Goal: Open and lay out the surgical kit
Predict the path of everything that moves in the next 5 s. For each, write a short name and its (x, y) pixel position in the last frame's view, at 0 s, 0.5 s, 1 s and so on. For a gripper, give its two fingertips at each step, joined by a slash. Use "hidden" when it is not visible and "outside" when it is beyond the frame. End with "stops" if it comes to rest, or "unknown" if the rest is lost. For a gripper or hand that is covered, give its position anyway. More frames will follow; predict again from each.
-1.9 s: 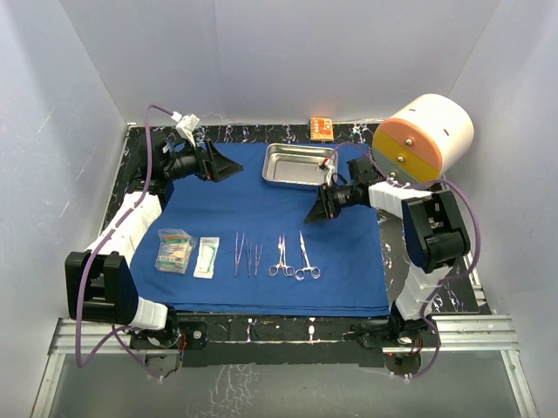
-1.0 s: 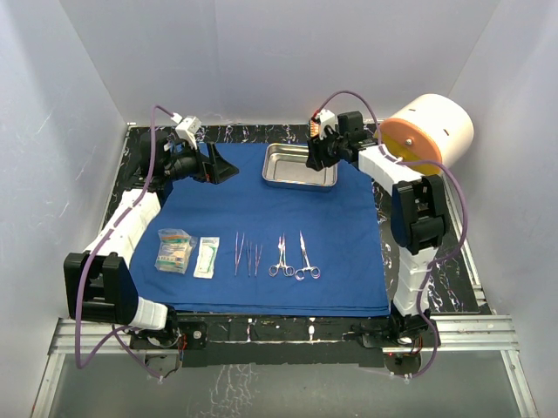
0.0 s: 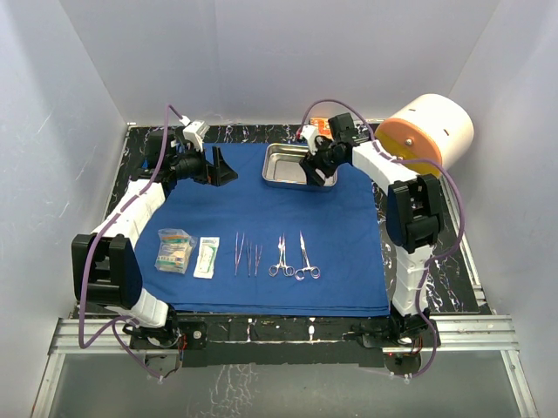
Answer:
steel tray: (300, 166) (300, 166) (301, 166) (302, 170) (303, 173) (298, 178) (298, 177) stops
robot's right gripper: (308, 183)/(317, 168) (305, 190)/(309, 182) (303, 182)/(304, 180) (299, 175)/(300, 174) (305, 184)/(306, 182) (301, 197)/(302, 195) (297, 196)/(301, 188) (290, 172)/(303, 158) (293, 173)/(310, 160) (296, 178)/(314, 165) (297, 175)/(316, 165)

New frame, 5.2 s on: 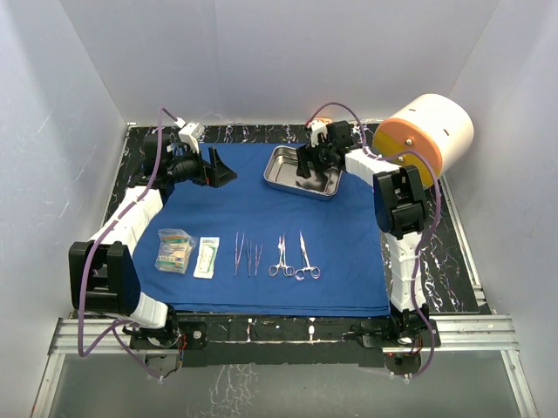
robot's right gripper: (298, 174)/(315, 165) (296, 180)/(310, 172) (300, 172)/(317, 164) (299, 171)/(318, 164) (298, 173)/(319, 169) (289, 171)/(308, 167) (287, 178)/(302, 169) (280, 163)/(295, 149) (282, 166)/(296, 150) (296, 162)/(306, 152) (318, 157)/(320, 155)

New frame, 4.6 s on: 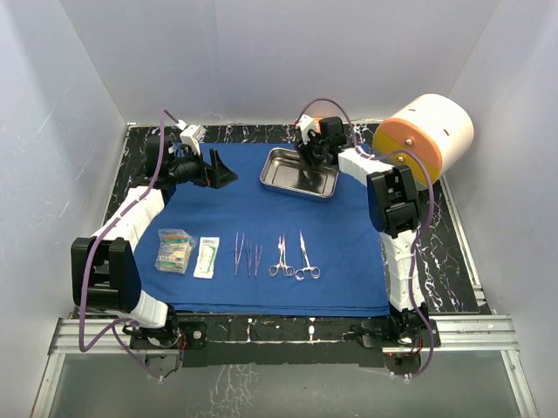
steel tray: (299, 174) (307, 171) (311, 172) stops
metal scalpel handle: (307, 169) (316, 166) (320, 168) stops
robot's right gripper: (302, 160)/(310, 153) (323, 160)/(326, 158) (329, 167)/(337, 162) (313, 142)/(322, 135) (303, 158)/(311, 152) (304, 157)/(312, 151) (303, 156)/(311, 151) (300, 154)/(310, 150) (304, 154)/(310, 151) (307, 154)/(310, 153) (304, 155)/(306, 154)

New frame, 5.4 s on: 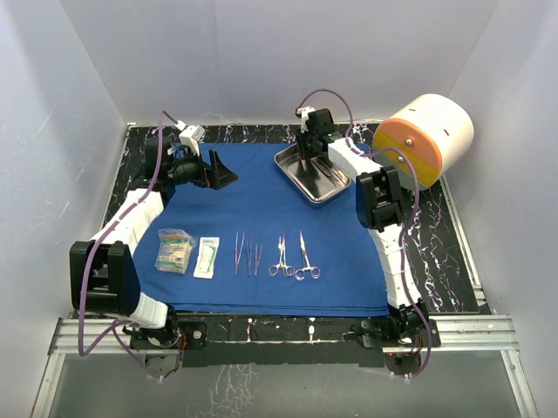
robot's right gripper: (301, 155)/(307, 153) (303, 155)/(308, 152) (305, 156)/(308, 154) (305, 155)/(306, 154) (303, 156)/(305, 155) (303, 156)/(306, 154) (304, 154)/(305, 154) (303, 155)/(304, 154) (302, 143)/(304, 142) (299, 150)/(305, 147) (300, 160)/(305, 157)

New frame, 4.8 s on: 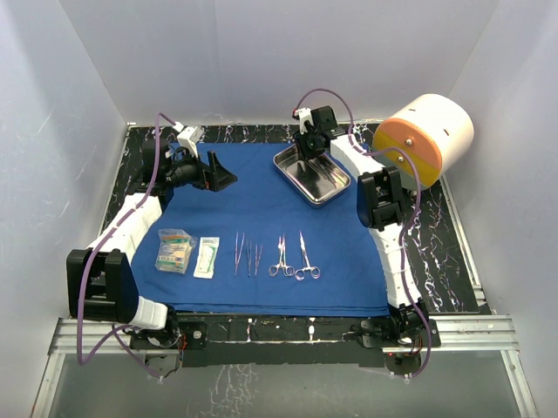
metal scalpel handle: (317, 169) (317, 169) (316, 169) (314, 170) (313, 171) (311, 164) (319, 153) (325, 188) (331, 228) (331, 243) (333, 250)
robot's right gripper: (300, 158)/(306, 155) (299, 158)/(303, 156) (300, 156)/(303, 155) (300, 156)/(302, 155) (300, 156)/(301, 156) (301, 149)/(302, 148) (309, 133)/(310, 132) (324, 176)/(326, 175) (328, 206)/(330, 206) (328, 218)/(330, 218) (331, 225)/(333, 225)

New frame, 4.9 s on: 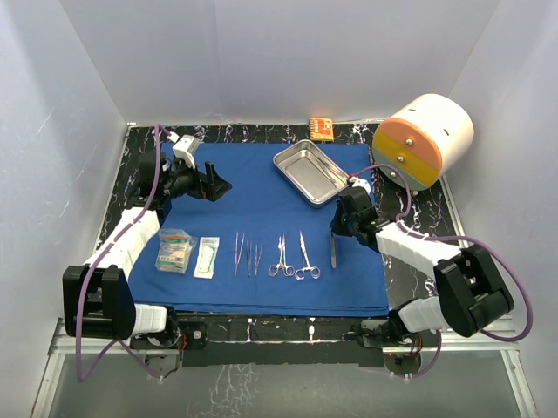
robot's left gripper: (210, 177)/(231, 184) (209, 177)/(230, 184) (209, 177)/(230, 183) (209, 177)/(230, 183) (209, 176)/(230, 183) (208, 176)/(230, 183) (208, 177)/(230, 183) (204, 173)/(227, 179) (197, 172)/(222, 179) stops
robot's right gripper: (332, 225)/(333, 225) (334, 226)/(335, 226) (335, 232)/(337, 232) (334, 232)/(336, 232) (333, 231)/(335, 231) (330, 230)/(336, 231) (322, 213)/(342, 213) (306, 175)/(328, 169) (298, 172)/(316, 163) (310, 170)/(329, 166) (310, 172)/(329, 169)

